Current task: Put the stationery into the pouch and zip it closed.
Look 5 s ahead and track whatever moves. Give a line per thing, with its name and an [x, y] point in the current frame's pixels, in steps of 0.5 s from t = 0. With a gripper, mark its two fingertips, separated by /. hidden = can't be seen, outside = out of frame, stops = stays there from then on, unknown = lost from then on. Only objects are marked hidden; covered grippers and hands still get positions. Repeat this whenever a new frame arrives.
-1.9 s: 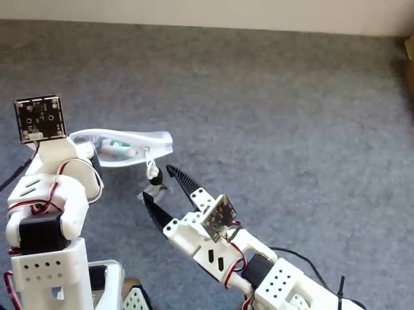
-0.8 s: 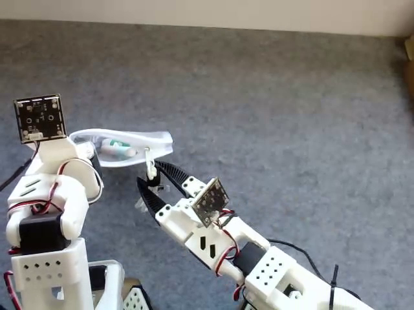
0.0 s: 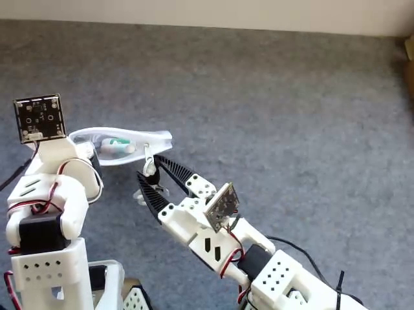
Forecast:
right gripper: [136, 171]/[154, 155] [137, 172]/[153, 159] [142, 169]/[157, 158] [148, 179]/[158, 165] [148, 181]/[159, 166] [146, 176]/[159, 162] [142, 170]/[160, 156] [143, 171]/[159, 157] [144, 174]/[160, 160] stops

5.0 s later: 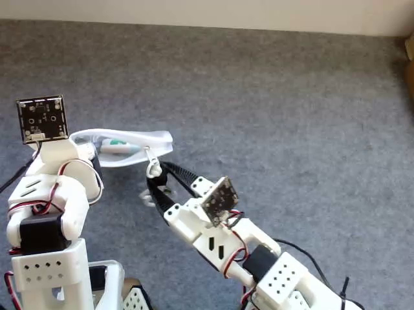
translucent white zipper pouch: [121, 148] [121, 148] [121, 148] [121, 148] [121, 148] [121, 148] [124, 148] [128, 149] [132, 150] [157, 147] [186, 143]
left gripper: [85, 140]/[91, 147] [85, 140]/[91, 147] [85, 140]/[91, 147] [85, 140]/[91, 147] [85, 140]/[91, 147] [85, 140]/[91, 147] [87, 139]/[94, 146] [90, 138]/[98, 145] [94, 137]/[102, 144] [119, 133]/[132, 145] [149, 129]/[168, 145]
right gripper: [147, 176]/[160, 162] [152, 178]/[165, 164] [153, 178]/[166, 164] [151, 178]/[164, 164] [149, 178]/[162, 163] [148, 176]/[161, 161] [151, 181]/[164, 167] [158, 192]/[169, 178] [164, 203]/[174, 188] [170, 200]/[181, 187] [176, 195]/[188, 182]

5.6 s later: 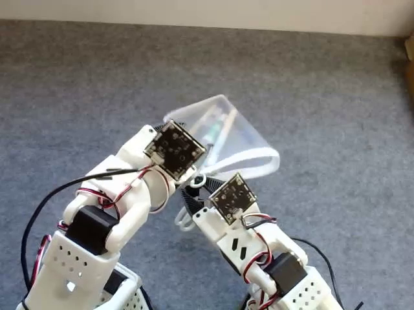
translucent white zipper pouch: [221, 138] [225, 132] [228, 129] [228, 129] [227, 132] [229, 138] [227, 137] [225, 134] [223, 130] [220, 129] [214, 126]
left gripper: [186, 124]/[212, 146] [181, 139]/[209, 169] [184, 144]/[213, 174] [191, 137]/[217, 168] [197, 139]/[220, 171] [206, 146]/[225, 174] [207, 146]/[222, 167] [210, 145]/[219, 159] [212, 144]/[216, 152] [212, 142]/[217, 149] [209, 139]/[214, 146]
right gripper: [182, 189]/[197, 176] [197, 178]/[212, 167] [209, 173]/[223, 161] [209, 174]/[224, 163] [213, 178]/[230, 168] [216, 180]/[234, 170] [217, 176]/[235, 168] [221, 168]/[240, 163] [226, 157]/[247, 154] [238, 139]/[257, 135] [246, 132]/[264, 127]

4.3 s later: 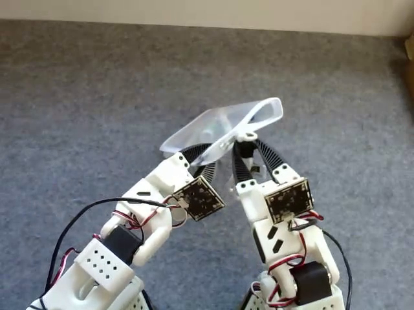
translucent white zipper pouch: [222, 130] [216, 127] [210, 126] [191, 136] [177, 136] [154, 138] [123, 142] [133, 140] [172, 133] [179, 142] [179, 154]
left gripper: [213, 144]/[217, 151] [212, 139]/[215, 147] [206, 138]/[212, 145] [176, 147]/[185, 153] [145, 149]/[158, 151] [120, 151]/[134, 149] [98, 153]/[111, 149] [113, 148]/[125, 144] [153, 139]/[164, 138] [158, 153]/[170, 153] [155, 171]/[166, 173]
right gripper: [235, 142]/[255, 139] [243, 134]/[261, 129] [251, 128]/[268, 123] [250, 127]/[267, 122] [249, 126]/[266, 121] [256, 124]/[269, 120] [269, 122]/[276, 121] [271, 122]/[276, 122] [267, 124]/[272, 124] [258, 129]/[262, 129] [247, 135]/[252, 135]

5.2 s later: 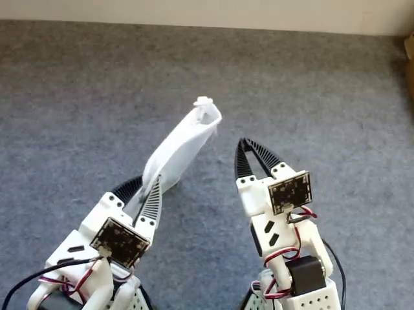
translucent white zipper pouch: [172, 155] [168, 155] [163, 155] [158, 156] [156, 156] [154, 157] [155, 157] [156, 156] [155, 156] [153, 154] [152, 153]
left gripper: [148, 174]/[160, 175] [143, 174]/[154, 174] [137, 173]/[149, 173] [131, 173]/[144, 172] [131, 174]/[143, 172] [130, 174]/[143, 172] [131, 174]/[144, 172] [132, 174]/[144, 172] [129, 173]/[143, 172] [125, 174]/[138, 172] [123, 173]/[137, 171]
right gripper: [241, 138]/[246, 138] [231, 131]/[240, 131] [221, 123]/[234, 124] [212, 116]/[228, 116] [192, 106]/[210, 105] [173, 97]/[192, 95] [174, 93]/[188, 91] [180, 90]/[188, 90] [190, 89]/[197, 87] [213, 88]/[220, 84] [196, 96]/[211, 91]

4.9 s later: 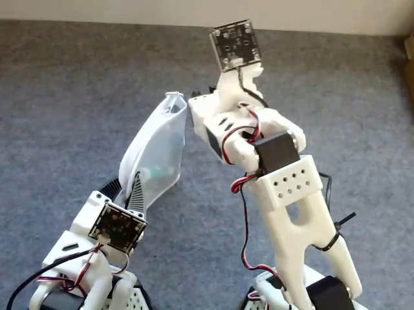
translucent white zipper pouch: [153, 154] [146, 152] [136, 149] [140, 146] [144, 144] [162, 152] [183, 173] [189, 189] [180, 196] [174, 192] [152, 164]
left gripper: [125, 174]/[138, 172] [117, 171]/[131, 167] [105, 159]/[120, 154] [110, 159]/[124, 155] [114, 159]/[128, 155] [137, 164]/[152, 174] [159, 174]/[177, 198] [160, 184]/[186, 213] [140, 190]/[171, 212] [129, 182]/[156, 196] [106, 145]/[133, 150]
right gripper: [194, 92]/[210, 88] [202, 112]/[218, 106] [224, 145]/[239, 140] [231, 146]/[241, 143] [238, 148]/[243, 146] [254, 143]/[257, 142] [267, 140]/[270, 140] [274, 139]/[278, 138] stops

